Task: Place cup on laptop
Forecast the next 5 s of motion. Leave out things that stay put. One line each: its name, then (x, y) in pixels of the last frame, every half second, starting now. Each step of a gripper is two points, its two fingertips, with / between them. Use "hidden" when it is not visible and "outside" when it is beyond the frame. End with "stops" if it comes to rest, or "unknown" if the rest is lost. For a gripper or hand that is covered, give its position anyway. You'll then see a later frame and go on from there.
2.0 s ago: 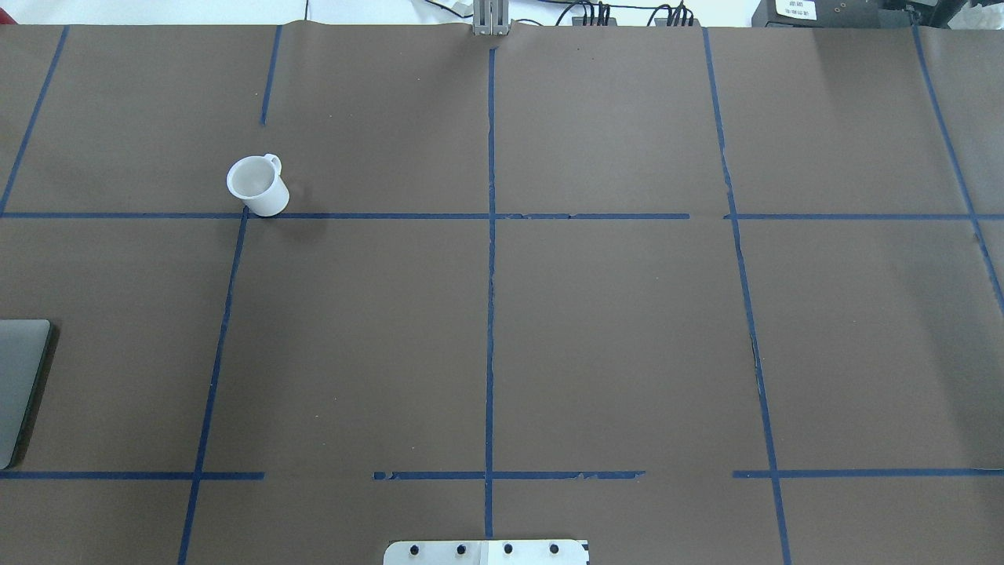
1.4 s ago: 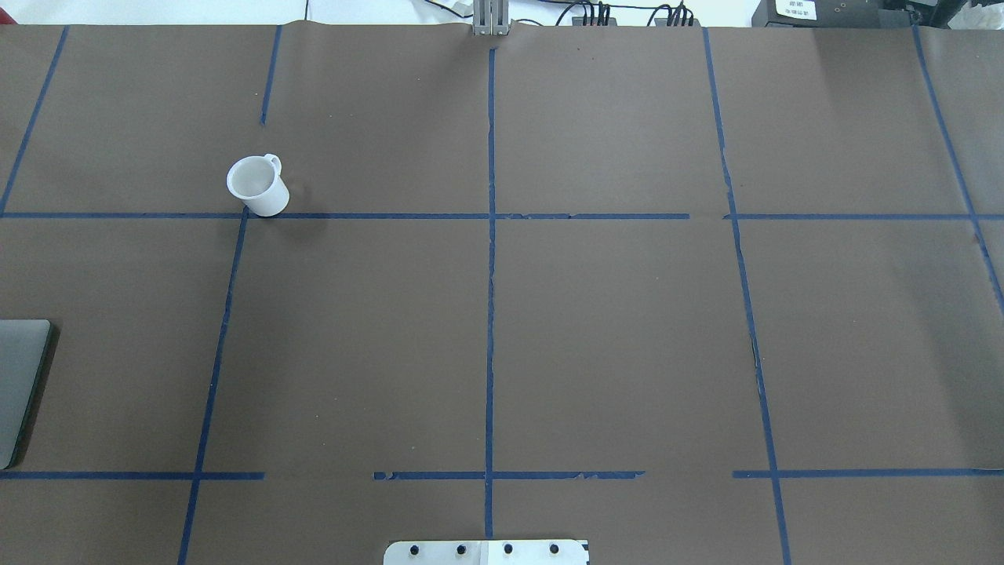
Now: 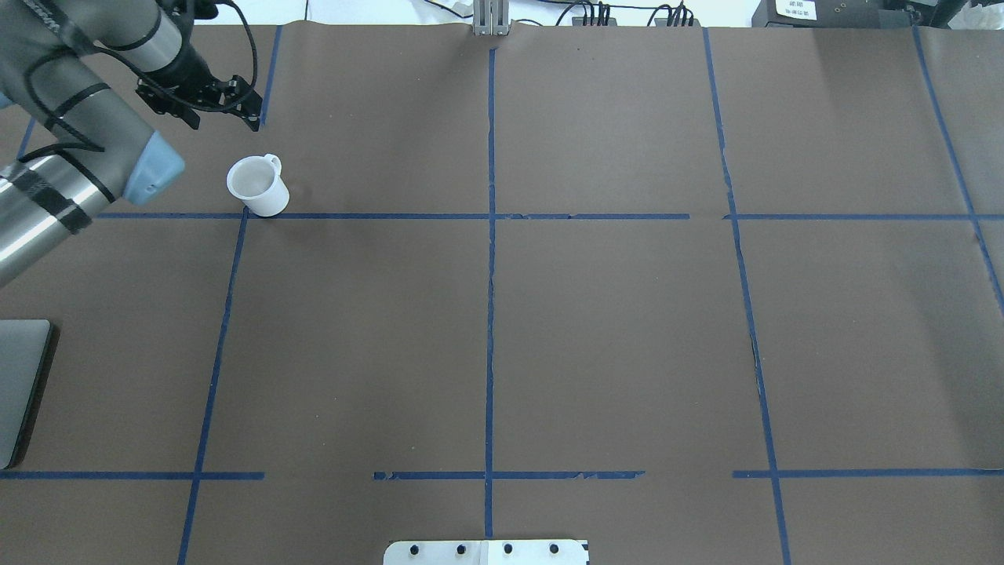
white cup: (259, 185) (259, 185) (254, 187) (153, 217) (52, 247) hidden hidden hidden hidden hidden hidden
robot gripper: (256, 129)/(196, 127) (269, 149)/(235, 146) (278, 169)/(267, 165) (175, 198)/(164, 195) (73, 227)/(62, 225) outside outside outside outside outside outside

